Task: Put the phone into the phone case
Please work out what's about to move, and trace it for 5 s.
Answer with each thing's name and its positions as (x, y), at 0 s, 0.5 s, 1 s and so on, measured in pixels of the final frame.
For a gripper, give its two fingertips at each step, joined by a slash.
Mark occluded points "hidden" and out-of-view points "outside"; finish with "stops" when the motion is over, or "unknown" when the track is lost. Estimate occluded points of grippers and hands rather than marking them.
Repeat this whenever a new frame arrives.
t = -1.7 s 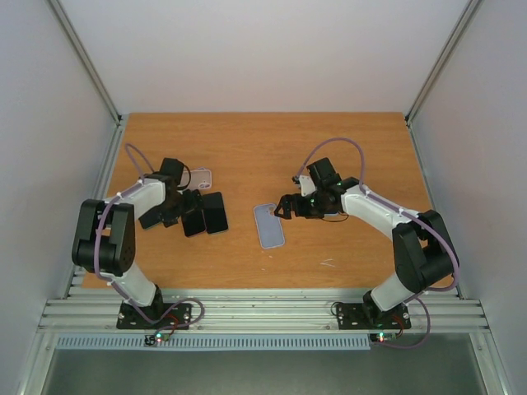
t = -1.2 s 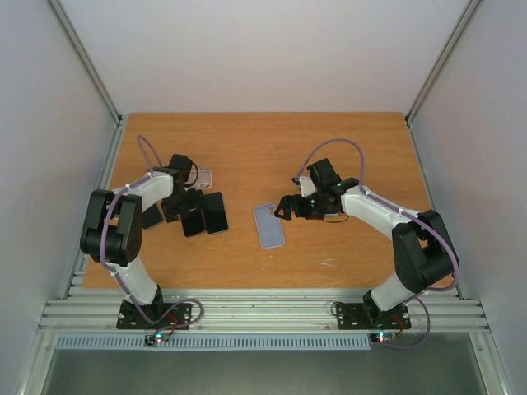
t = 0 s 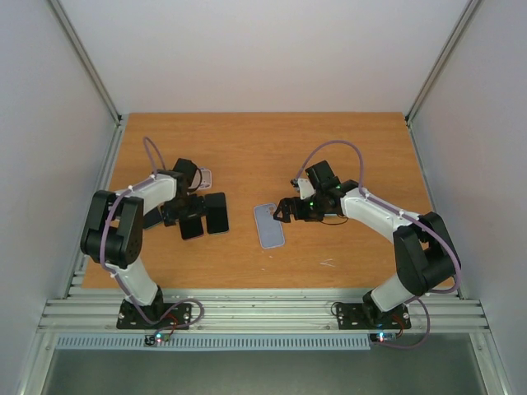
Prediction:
black phone with purple edge: (190, 219) (189, 220) (198, 220) (227, 221) (244, 221) (250, 221) (261, 219) (271, 218) (268, 222) (266, 223) (266, 225)
robot's left gripper: (175, 223)/(201, 216) (179, 222)/(200, 216) (186, 221)/(207, 214) (217, 223)/(235, 213) (236, 224)/(255, 215) (240, 222)/(258, 214) (235, 217)/(258, 206) (235, 222)/(258, 210) (243, 225)/(266, 213) (253, 223)/(275, 211) (253, 223)/(276, 212)
robot's right gripper: (275, 222)/(294, 211) (274, 222)/(293, 211) (264, 226)/(282, 212) (253, 235)/(267, 222) (249, 231)/(259, 222) (253, 226)/(254, 226) (267, 224)/(268, 224) (275, 226)/(276, 226) (273, 227)/(273, 227) (269, 228)/(270, 228) (268, 229)/(269, 229)

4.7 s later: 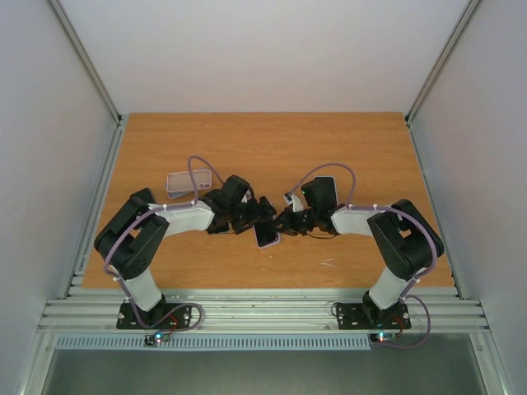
robot's left gripper: (254, 223)/(276, 211) (253, 229)/(276, 218) (249, 234)/(271, 225) (252, 237)/(270, 230) (258, 238)/(274, 231) (252, 239)/(268, 231) (242, 232)/(259, 223) (247, 217)/(263, 212) (249, 218)/(263, 214) stops
robot's right gripper: (268, 229)/(269, 229) (268, 233)/(272, 233) (273, 237)/(280, 235) (279, 243)/(283, 241) (279, 244)/(279, 244) (280, 245)/(281, 244) (278, 236)/(282, 233) (275, 206)/(278, 204) (275, 211)/(275, 210) stops

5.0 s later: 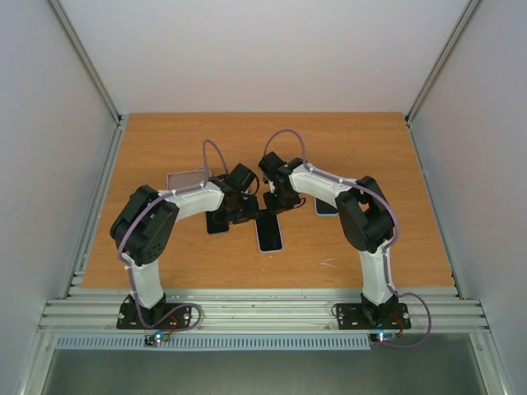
black phone with purple edge: (268, 230) (268, 230) (268, 230) (268, 230) (267, 230) (267, 231) (269, 230) (276, 224) (293, 204) (299, 197) (301, 196)
lavender phone case: (268, 230) (268, 230) (268, 230) (268, 230) (267, 231) (267, 232) (269, 231) (276, 225) (293, 205) (299, 197) (301, 197)
robot's left gripper: (248, 218)/(259, 215) (253, 216)/(258, 215) (253, 216)/(260, 215) (253, 216)/(260, 215) (224, 218)/(242, 214) (184, 209)/(216, 203) (166, 210)/(200, 205) (170, 213)/(203, 208) (171, 217)/(203, 211) (171, 221)/(201, 212) (167, 213)/(195, 200)
robot's right gripper: (276, 213)/(278, 211) (276, 229)/(280, 226) (282, 246)/(285, 244) (280, 245)/(283, 242) (275, 237)/(287, 228) (257, 235)/(278, 216) (252, 234)/(273, 216) (259, 230)/(277, 216) (286, 198)/(306, 189) (289, 197)/(308, 187) (289, 197)/(311, 184)

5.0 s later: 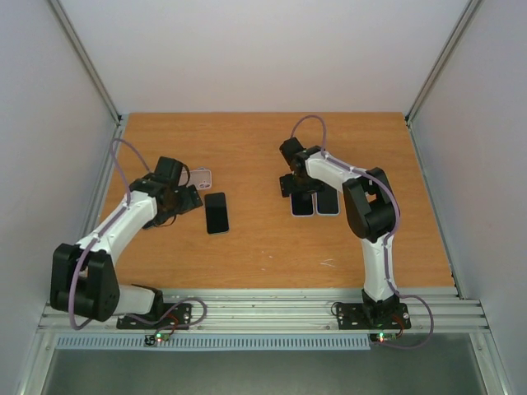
pink phone case: (189, 180) (189, 180) (189, 180) (193, 179) (209, 189) (240, 210) (262, 226) (261, 227) stops
robot's left gripper: (167, 213)/(195, 201) (160, 186)/(178, 175) (162, 176)/(172, 172) (169, 179)/(169, 179) (183, 193)/(183, 193) (217, 212)/(217, 212) (243, 235)/(246, 233) (221, 235)/(244, 225) (192, 224)/(220, 215) (198, 215)/(226, 209) (202, 212)/(230, 207)
robot's right gripper: (289, 197)/(311, 184) (285, 192)/(308, 179) (286, 203)/(309, 190) (284, 202)/(307, 189) (278, 205)/(301, 192) (274, 218)/(296, 208) (273, 225)/(295, 218) (270, 231)/(291, 225) (258, 220)/(278, 212) (245, 218)/(263, 206) (265, 227)/(285, 212)

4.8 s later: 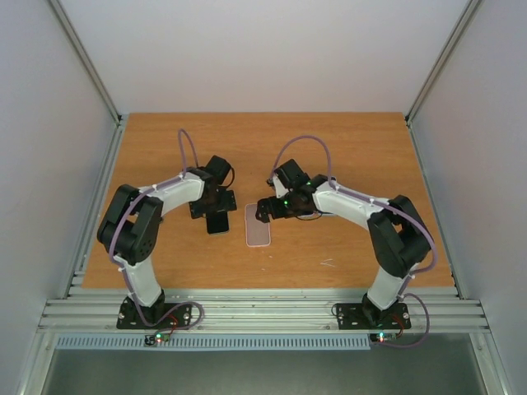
black phone with grey edge: (217, 213) (216, 215) (223, 218) (237, 220) (246, 220) (250, 222) (256, 222) (259, 220) stops
robot's left gripper: (202, 212)/(230, 207) (205, 212)/(226, 209) (208, 222)/(229, 217) (230, 219)/(249, 212) (238, 219)/(258, 212) (235, 219)/(256, 212) (224, 217)/(248, 208) (231, 223)/(254, 214) (241, 226)/(261, 215) (248, 225)/(267, 212) (249, 229)/(269, 217)
robot's right gripper: (258, 222)/(277, 208) (268, 226)/(289, 211) (264, 229)/(285, 216) (251, 229)/(263, 221) (251, 229)/(257, 225) (251, 227)/(252, 226) (262, 229)/(263, 229) (260, 224)/(261, 224) (264, 221)/(265, 221) (261, 224)/(262, 224) (261, 229)/(262, 229)

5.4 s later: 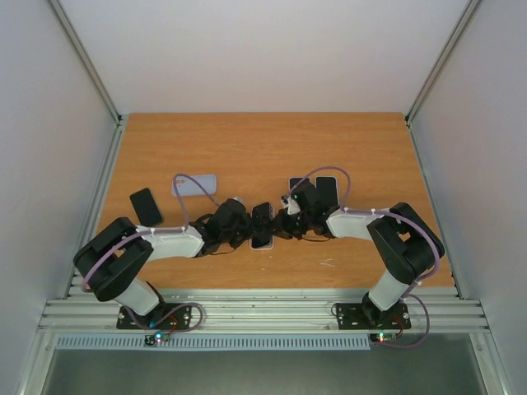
robot's left gripper: (250, 232)/(271, 220) (251, 238)/(271, 227) (254, 240)/(274, 230) (248, 241)/(267, 234) (251, 245)/(267, 241) (256, 245)/(269, 240) (256, 245)/(270, 240) (256, 245)/(269, 240) (251, 243)/(264, 237) (241, 238)/(256, 230) (245, 220)/(260, 214)
robot's right gripper: (264, 231)/(265, 231) (263, 232)/(265, 232) (267, 237)/(274, 236) (278, 239)/(282, 238) (275, 245)/(275, 245) (271, 247)/(271, 247) (281, 243)/(282, 243) (278, 246)/(278, 246) (279, 247)/(279, 247) (276, 241)/(280, 237) (271, 211)/(275, 208)

